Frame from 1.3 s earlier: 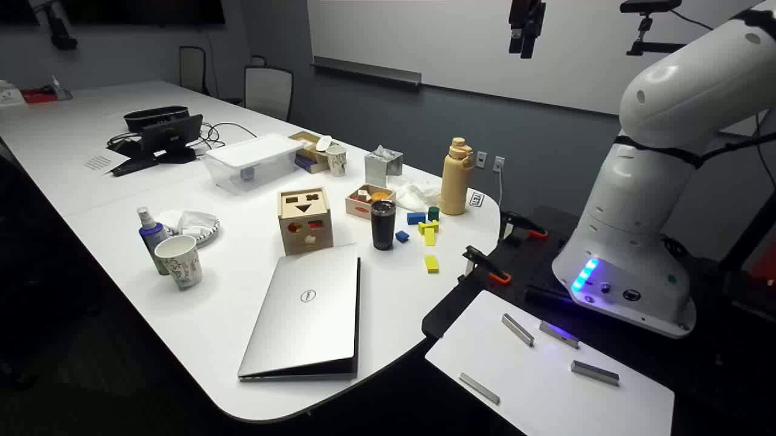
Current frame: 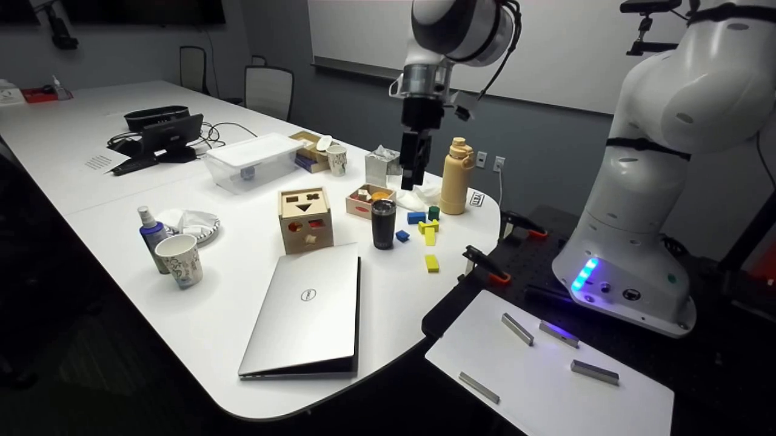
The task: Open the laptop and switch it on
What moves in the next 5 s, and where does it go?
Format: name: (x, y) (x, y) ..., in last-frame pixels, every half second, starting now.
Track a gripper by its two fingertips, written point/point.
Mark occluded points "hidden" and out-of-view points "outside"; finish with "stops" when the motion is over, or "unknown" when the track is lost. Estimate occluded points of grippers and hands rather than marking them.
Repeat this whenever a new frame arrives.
silver Dell laptop: (304, 314) (304, 314) (304, 314) (304, 314) (304, 314) (302, 312) (298, 310) (294, 308) (287, 307) (279, 306) (275, 303)
gripper: (416, 183)/(407, 188) (402, 230)/(384, 235) (379, 259)/(358, 264) (373, 281)/(351, 288) (357, 281)/(335, 287) (350, 282)/(327, 289) (324, 266)/(301, 274) (283, 250)/(259, 258) (255, 246)/(230, 254) (231, 247)/(203, 256) (229, 234)/(203, 243)

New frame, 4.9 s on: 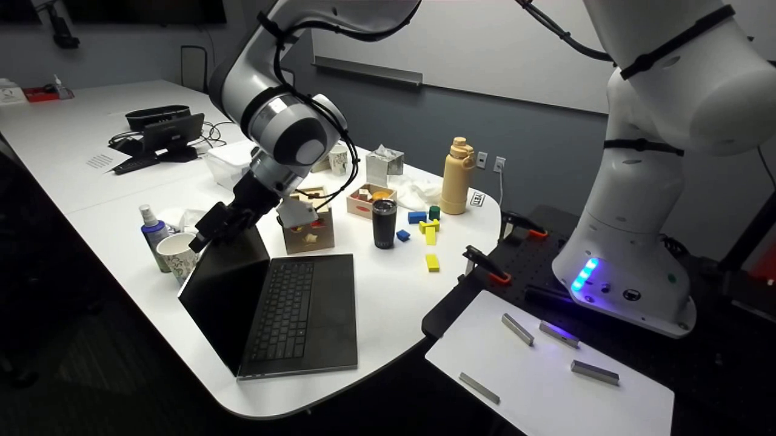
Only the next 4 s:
gripper: (227, 243)/(200, 251) (252, 204)/(231, 213) (302, 237)/(292, 247) (312, 282)/(310, 284) (305, 297)/(305, 297) (304, 303)/(303, 303) (301, 294)/(301, 294) (297, 249)/(295, 254) (306, 213)/(299, 228)

